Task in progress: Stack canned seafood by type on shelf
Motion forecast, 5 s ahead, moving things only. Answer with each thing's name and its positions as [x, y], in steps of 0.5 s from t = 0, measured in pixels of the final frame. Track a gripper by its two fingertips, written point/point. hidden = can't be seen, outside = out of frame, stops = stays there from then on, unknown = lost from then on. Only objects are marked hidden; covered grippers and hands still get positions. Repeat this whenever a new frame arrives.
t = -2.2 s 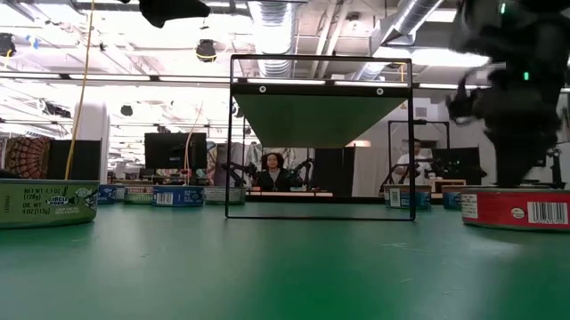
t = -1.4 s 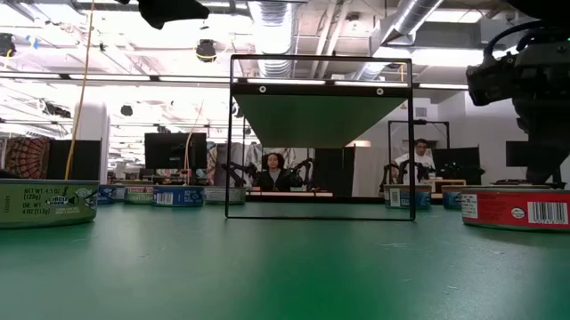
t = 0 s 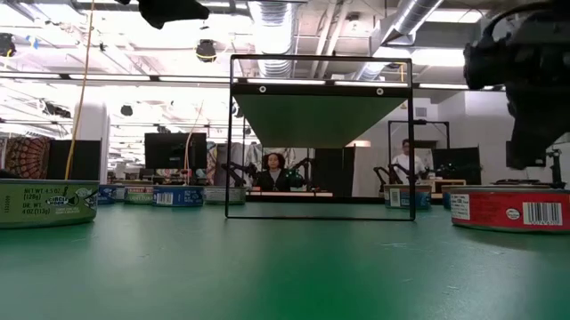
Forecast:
red-labeled seafood can: [510, 211] [509, 211] [509, 211] [509, 211] [509, 211] [517, 211] [515, 182] [508, 182] [509, 182] [509, 182] [499, 165]
robot's right gripper: [515, 167]/[516, 168] [519, 195]/[520, 196] [534, 219]/[535, 219] [505, 167]/[507, 170] [505, 192]/[505, 191] [514, 208]/[515, 208] [510, 202]/[512, 201] [486, 123]/[487, 127] [506, 106]/[498, 108] [514, 131]/[497, 130] [524, 178]/[509, 173]

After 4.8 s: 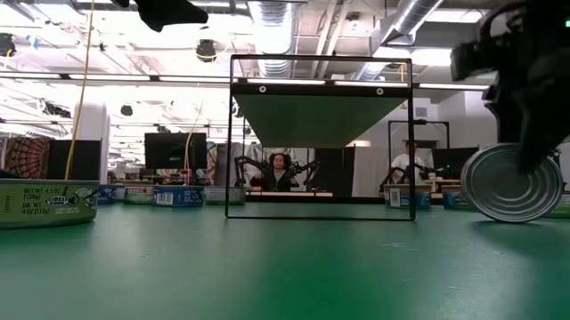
red-labeled seafood can: [512, 182] [479, 140] [419, 96] [330, 60] [318, 79] hidden hidden hidden hidden hidden hidden
robot's left gripper: [208, 17]/outside [212, 10]/outside [213, 10]/outside [214, 8]/outside [216, 8]/outside [214, 16]/[211, 6] [213, 17]/[211, 6] [212, 21]/[209, 11] [212, 21]/[209, 11] [212, 20]/[209, 10] [208, 29]/[203, 20]
robot's right gripper: [525, 171]/[505, 165] [514, 165]/[502, 161] [422, 90]/[420, 78] [334, 67]/[337, 56] [311, 87]/[313, 77] [310, 105]/[310, 94] [317, 114]/[315, 98] [320, 114]/[315, 95] [324, 111]/[319, 94] [324, 106]/[320, 90] [364, 95]/[368, 86]

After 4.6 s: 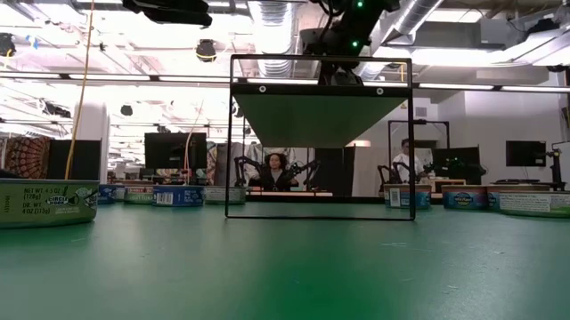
blue and orange seafood can: [408, 196] [408, 196] [408, 196] [435, 198] [494, 202] [568, 209] [568, 196] [568, 183] stops
robot's left gripper: [212, 20]/[209, 11] [209, 27]/[204, 16] [211, 18]/[203, 2] [211, 19]/[202, 4] [210, 20]/[201, 3] [211, 14]/outside [208, 13]/outside [207, 14]/outside stops
robot's right gripper: [325, 105]/[321, 88] [372, 93]/[379, 85] [409, 167]/[424, 159] [423, 193]/[436, 185] [518, 184]/[525, 186] outside outside outside outside outside outside

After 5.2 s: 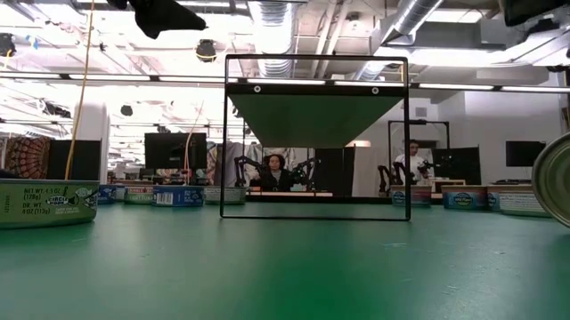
blue and orange seafood can: [568, 180] [568, 180] [561, 171] [518, 122] [450, 86] [345, 68] [318, 78] [312, 91] [313, 91] stops
robot's left gripper: [205, 24]/outside [203, 28]/outside [203, 28]/outside [204, 27]/outside [206, 31]/[205, 7] [206, 30]/[205, 9] [206, 30]/[205, 9] [208, 31]/[209, 13] [209, 31]/[210, 14] [209, 33]/[206, 15] [211, 28]/[209, 11]
robot's right gripper: outside outside outside outside [434, 78]/[432, 65] [341, 73]/[341, 59] [314, 85]/[315, 73] [314, 86]/[311, 69] [301, 55]/[306, 45] [319, 79]/[318, 73] [323, 71]/[322, 75]

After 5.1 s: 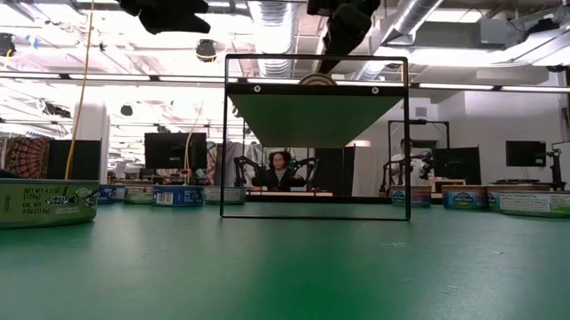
blue and orange seafood can: [317, 92] hidden hidden hidden [287, 92] hidden hidden hidden hidden hidden hidden
robot's left gripper: [211, 28]/[209, 11] [231, 39]/[235, 30] [257, 97]/[262, 99] [273, 107]/[278, 113] [277, 108]/[280, 113] [255, 99]/[255, 101] [246, 95]/[246, 93] [251, 87]/[257, 91] [266, 104]/[267, 103] [271, 100]/[269, 95] [274, 96]/[273, 90]
robot's right gripper: [322, 75]/[319, 79] [316, 87]/[311, 91] [323, 92]/[320, 95] [308, 99]/[308, 100] [299, 89]/[298, 91] [303, 89]/[302, 92] [324, 69]/[322, 79] [326, 91]/[327, 97] [322, 105]/[322, 112] [317, 98]/[316, 108] [330, 99]/[331, 109]

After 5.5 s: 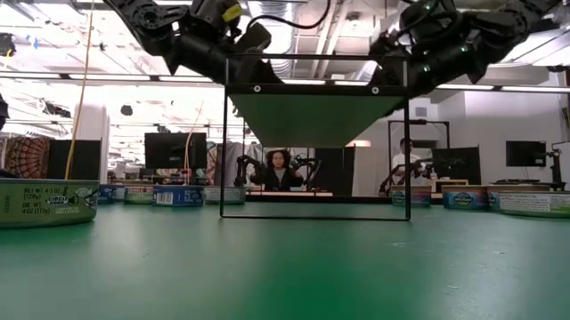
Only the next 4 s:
blue and orange seafood can: hidden [326, 92] [322, 82] [319, 77] stops
blue and pink seafood can: [411, 196] [411, 196] [411, 196] [411, 196] [411, 196] [411, 196] [410, 194] [403, 186] [386, 185]
robot's left gripper: [298, 103]/[301, 100] [300, 104]/[301, 99] [294, 93]/[293, 87] [289, 93]/[287, 90] [261, 55]/[259, 48] [233, 60]/[232, 51] [230, 49]/[228, 41] [231, 46]/[230, 39] [228, 37]/[226, 23]
robot's right gripper: [341, 107]/[342, 116] [344, 105]/[343, 115] [348, 96]/[342, 110] [349, 83]/[340, 99] [364, 81]/[358, 93] [393, 124]/[410, 123] [405, 180]/[425, 172] [424, 194]/[441, 188] [452, 163]/[466, 167]

